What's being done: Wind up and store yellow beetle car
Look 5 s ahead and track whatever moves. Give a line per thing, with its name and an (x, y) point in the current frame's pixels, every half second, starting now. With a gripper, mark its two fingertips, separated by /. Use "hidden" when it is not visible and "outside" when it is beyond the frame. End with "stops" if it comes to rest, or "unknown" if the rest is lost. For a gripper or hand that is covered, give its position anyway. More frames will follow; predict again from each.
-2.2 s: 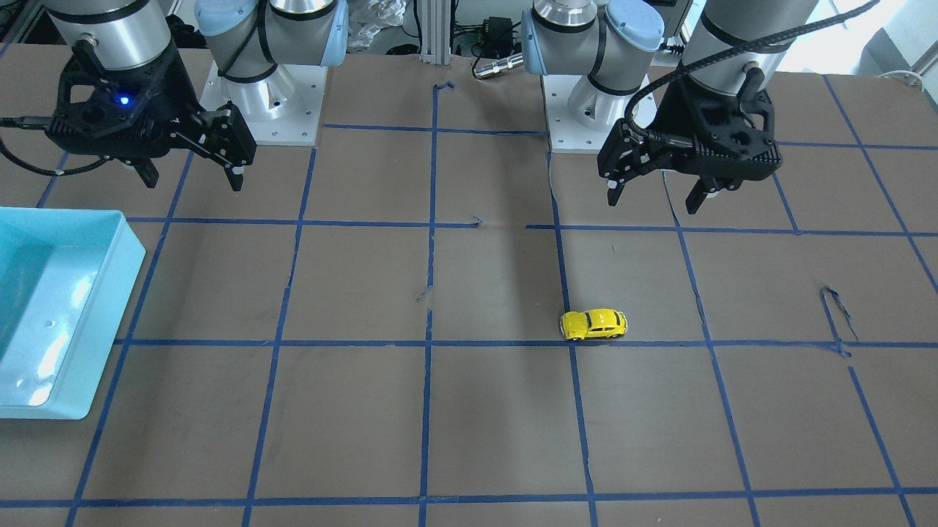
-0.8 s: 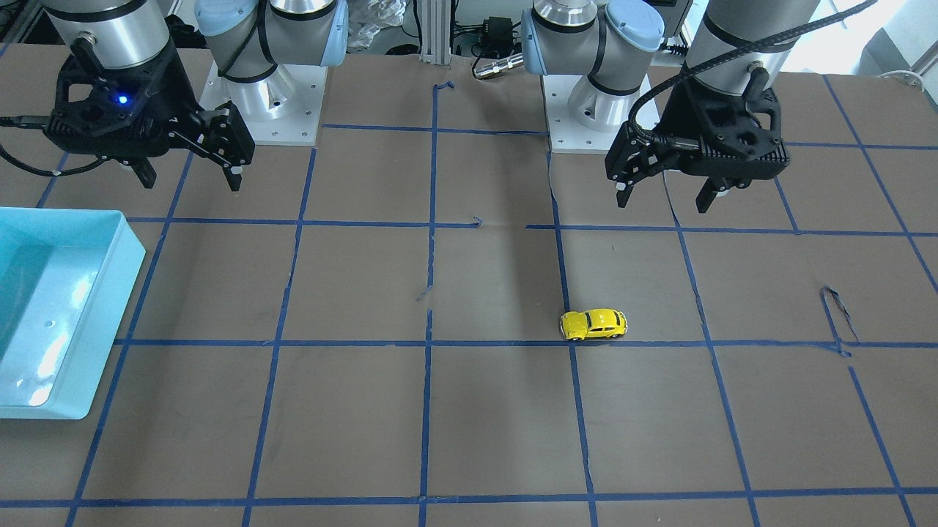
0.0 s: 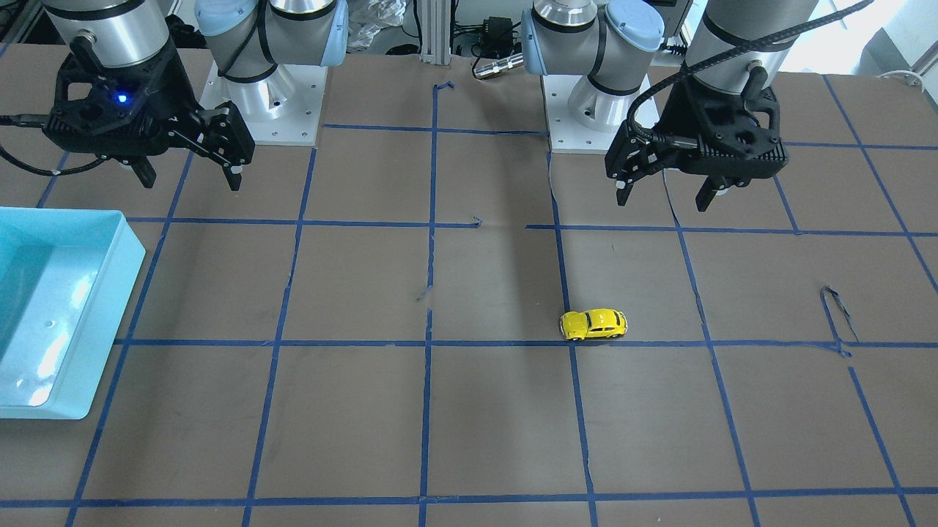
robot's left gripper: (695, 206)/(623, 201) (696, 208)/(623, 204) (697, 223)/(626, 209) (678, 266)/(621, 233) (638, 304)/(611, 258) (605, 325)/(598, 284) (599, 341)/(597, 303) (601, 342)/(598, 308) (607, 342)/(601, 311) stops

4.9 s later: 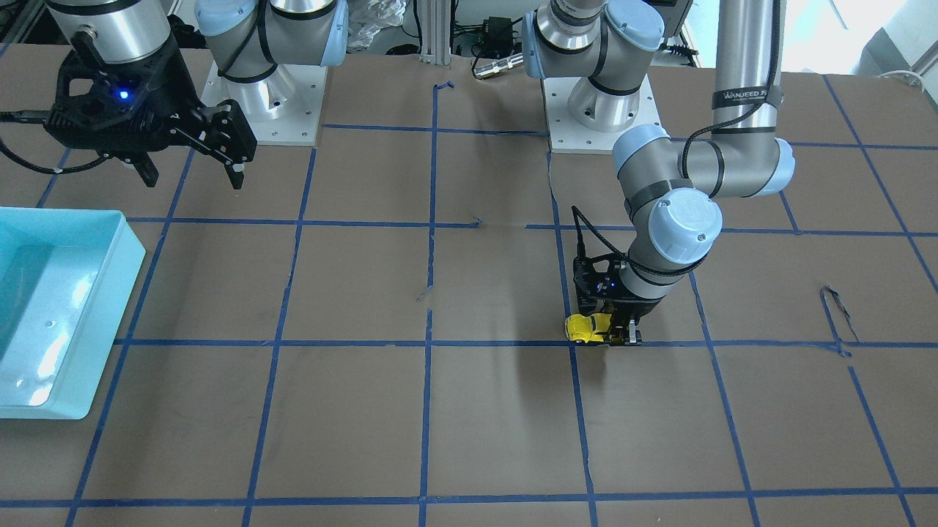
yellow beetle toy car: (598, 326) (605, 326) (610, 327) (620, 329) (631, 331) (644, 330) (652, 329) (655, 329) (648, 328) (553, 330) (457, 332)
robot's left gripper: (608, 337)/(604, 316) (613, 338)/(610, 316) (616, 340)/(613, 319) (633, 342)/(629, 320) (641, 341)/(636, 319) (655, 340)/(650, 318) (665, 339)/(659, 317) (667, 339)/(661, 317) (667, 339)/(660, 316) (677, 349)/(663, 302) (680, 348)/(665, 301)

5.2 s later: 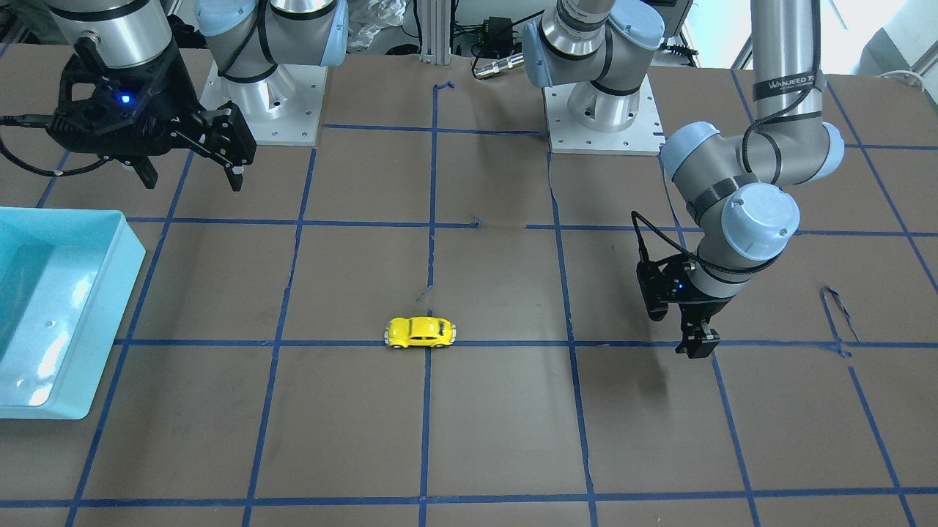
yellow beetle toy car: (421, 332) (337, 332) (253, 332) (237, 332) (237, 332) (237, 332) (237, 332) (237, 332) (230, 336) (222, 340) (204, 341)
robot's left gripper: (680, 348)/(665, 301) (682, 345)/(662, 298) (702, 320)/(652, 281) (711, 242)/(640, 226) (712, 198)/(640, 200) (695, 204)/(623, 205) (691, 213)/(619, 214) stops
robot's right gripper: (235, 185)/(157, 183) (235, 187)/(158, 184) (242, 204)/(167, 205) (249, 241)/(179, 267) (251, 264)/(200, 304) (213, 288)/(173, 332) (231, 301)/(200, 348) (253, 302)/(228, 350) (253, 306)/(231, 354) (242, 324)/(231, 348) (210, 328)/(197, 353)

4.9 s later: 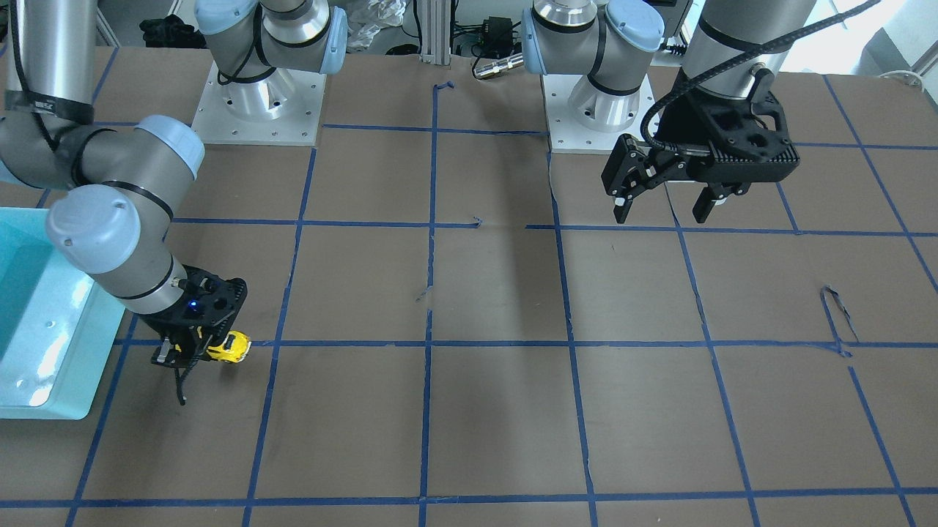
yellow beetle toy car: (215, 344) (143, 324) (70, 304) (21, 291) (39, 298) (51, 304) stops
robot's right gripper: (221, 328)/(208, 353) (133, 304)/(115, 334) (29, 286)/(12, 317) (24, 280)/(13, 308) (45, 288)/(36, 314) (54, 287)/(46, 314) (39, 266)/(14, 318) (30, 232)/outside (97, 216)/(20, 232) (163, 203)/(89, 207) (230, 196)/(158, 188)

